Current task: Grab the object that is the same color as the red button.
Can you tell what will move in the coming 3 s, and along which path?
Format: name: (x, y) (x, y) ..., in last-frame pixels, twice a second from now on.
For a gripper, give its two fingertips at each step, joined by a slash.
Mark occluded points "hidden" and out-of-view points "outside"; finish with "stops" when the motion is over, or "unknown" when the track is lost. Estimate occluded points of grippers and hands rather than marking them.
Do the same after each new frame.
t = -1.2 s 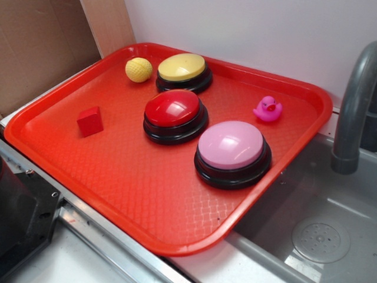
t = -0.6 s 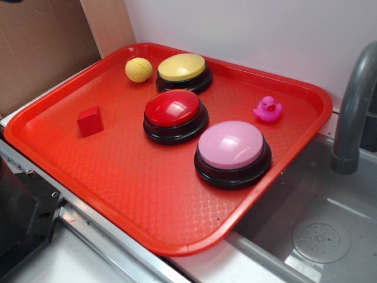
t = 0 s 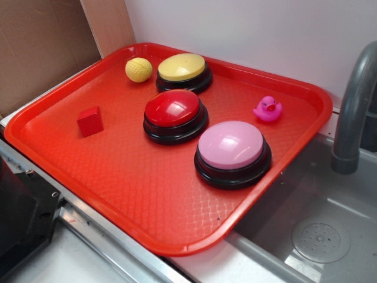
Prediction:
robot's right gripper: outside outside outside (28, 49)/(75, 41) (50, 100)/(94, 94) (67, 117)/(108, 113) (74, 127)/(108, 125)

